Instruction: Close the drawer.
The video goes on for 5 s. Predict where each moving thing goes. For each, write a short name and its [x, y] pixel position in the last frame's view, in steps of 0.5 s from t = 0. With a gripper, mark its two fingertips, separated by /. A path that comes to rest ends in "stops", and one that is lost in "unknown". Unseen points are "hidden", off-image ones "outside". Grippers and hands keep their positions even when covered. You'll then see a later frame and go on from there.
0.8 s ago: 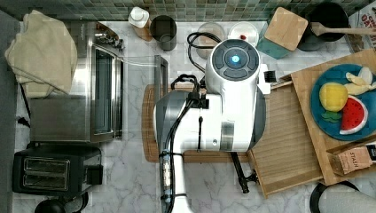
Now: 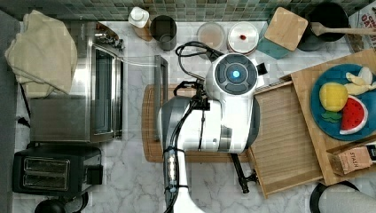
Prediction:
wooden drawer with black handle: [277, 139] [277, 139] [277, 139] [277, 139] [277, 139] [277, 139] [284, 137] [301, 132] [318, 126] [335, 121] [335, 121]
gripper: [218, 95]/[213, 92] [209, 111]/[204, 110] [207, 127]/[202, 127] [208, 143]/[204, 144] [210, 139]/[205, 140] [212, 143]/[208, 144] [223, 141]/[219, 142] [235, 137]/[231, 140] [261, 130]/[256, 132] [286, 121]/[282, 123] [286, 121]/[282, 123]

